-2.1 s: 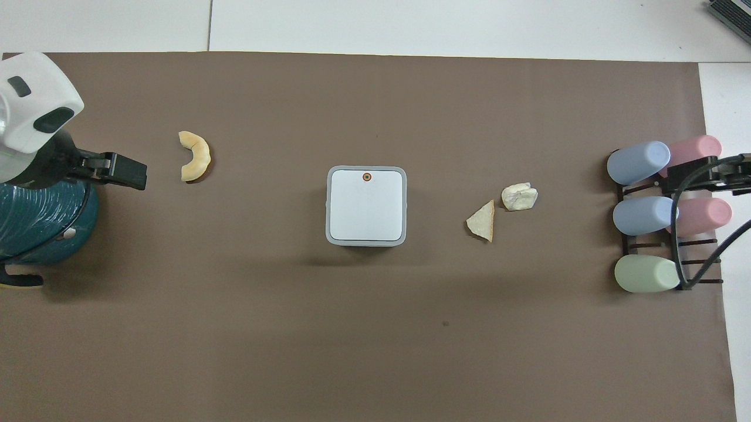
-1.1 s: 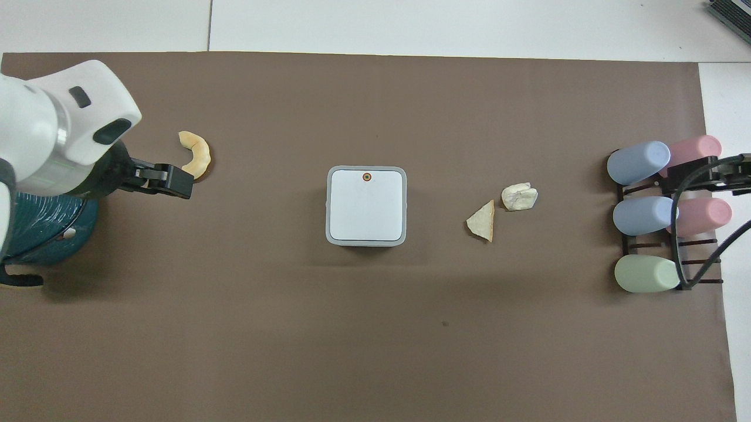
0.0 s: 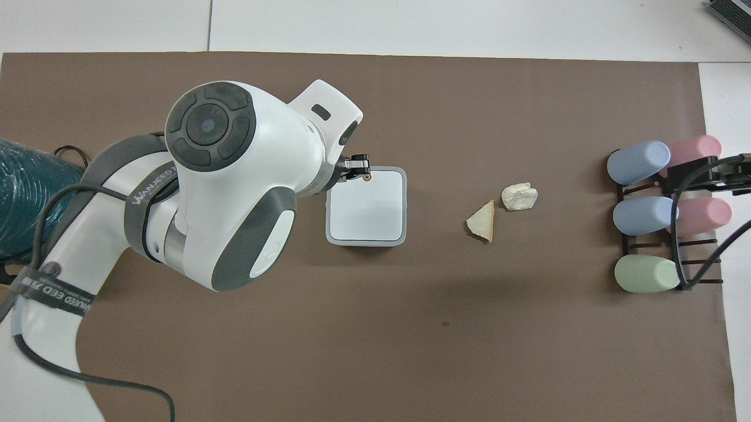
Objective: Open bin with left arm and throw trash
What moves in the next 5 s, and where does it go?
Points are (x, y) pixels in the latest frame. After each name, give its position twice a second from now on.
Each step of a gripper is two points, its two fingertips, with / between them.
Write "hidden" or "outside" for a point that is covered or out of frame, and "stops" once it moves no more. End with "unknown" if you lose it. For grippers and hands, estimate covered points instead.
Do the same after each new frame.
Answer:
triangular bread piece: (482, 222) (482, 222) (482, 222) (482, 222) (482, 222) (482, 222) (482, 222) (482, 222) (482, 222) (485, 205) (473, 174)
robot's left gripper: (341, 169)/(341, 170) (360, 166)/(359, 166) (369, 176)/(369, 176) (370, 179)/(370, 179) (353, 181)/(352, 181) (304, 179)/(304, 179) (180, 162)/(180, 162) (97, 164)/(89, 164) (125, 163)/(70, 160) (114, 149)/(52, 147) (93, 134)/(27, 131)
robot's right gripper: (733, 187)/(667, 186) (733, 188)/(667, 187) (725, 185)/(661, 184) (637, 178)/(583, 173) (545, 185)/(502, 170) (514, 207)/(477, 190) (509, 219)/(477, 204) (502, 217)/(471, 202) (491, 213)/(482, 209) (491, 203)/(486, 200) (488, 162)/(483, 159)

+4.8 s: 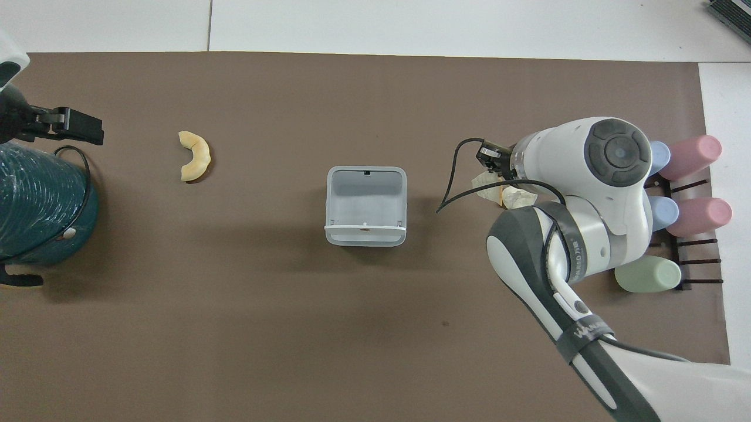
triangular bread piece: (488, 186) (451, 156) (394, 167) (376, 179) (365, 196) (364, 197) (376, 197) stops
curved yellow bread piece: (196, 156) (196, 156) (196, 156) (196, 156) (196, 156) (196, 156) (196, 156) (196, 156) (198, 156) (200, 155) (212, 151)
robot's left gripper: (96, 139)/(31, 137) (95, 136)/(29, 133) (98, 139)/(33, 136) (107, 155)/(45, 153) (108, 157)/(45, 155) (120, 160)/(59, 158) (176, 132)/(127, 136) (212, 137)/(172, 141) (216, 143)/(186, 146) (204, 145)/(201, 145) (220, 128)/(216, 129)
robot's right gripper: (497, 175)/(492, 173) (465, 143)/(461, 140) (406, 151)/(402, 147) (381, 166)/(376, 163) (374, 181)/(369, 177) (386, 191)/(359, 171) (396, 186)/(361, 158) (497, 152)/(457, 131) (564, 162)/(520, 148) (556, 187)/(518, 176) (547, 197)/(517, 180)

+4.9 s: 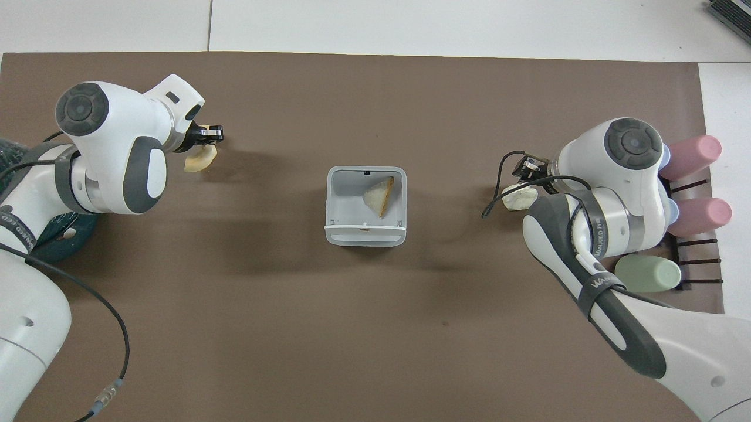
curved yellow bread piece: (201, 149) (310, 165) (356, 186) (361, 199) (358, 204) stops
crumpled white paper: (519, 197) (516, 198) (514, 203) (522, 190) (521, 160) (481, 139) (412, 148) (368, 165) (358, 183) (351, 196) (350, 197)
robot's left gripper: (215, 129)/(211, 130) (314, 147)/(311, 148) (367, 173)/(363, 173) (384, 182)/(350, 190) (310, 151)/(264, 163) (173, 135)/(121, 140) (135, 157)/(78, 155) (136, 167)/(73, 164) (126, 166)/(61, 162) stops
robot's right gripper: (549, 197)/(519, 180) (533, 196)/(514, 183) (522, 190)/(521, 189) (529, 178)/(528, 178) (534, 151)/(533, 151) (496, 122)/(495, 121) (406, 135)/(405, 135) (374, 154)/(373, 154) (373, 168)/(371, 167) (381, 178)/(355, 167) (421, 160)/(378, 136)

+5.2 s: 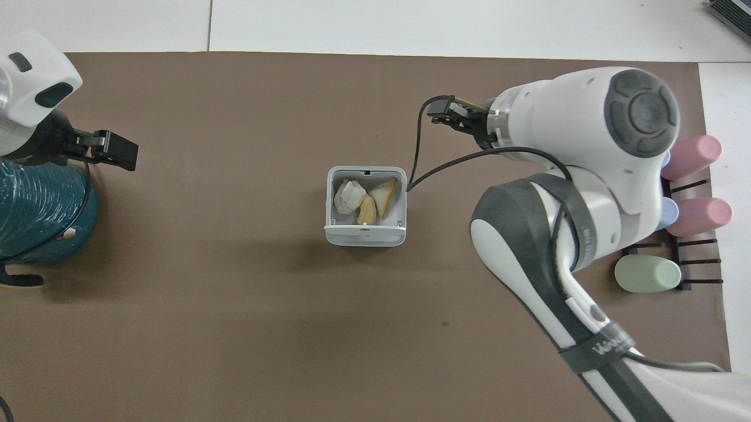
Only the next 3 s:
robot's left gripper: (128, 162)/(63, 158) (120, 162)/(54, 159) (101, 165)/(33, 164) stops
robot's right gripper: (488, 140)/(443, 118) (603, 137)/(551, 121) (679, 158)/(619, 144) (738, 180)/(672, 168) (735, 190)/(670, 180) (744, 205)/(676, 194) (744, 205)/(676, 194)

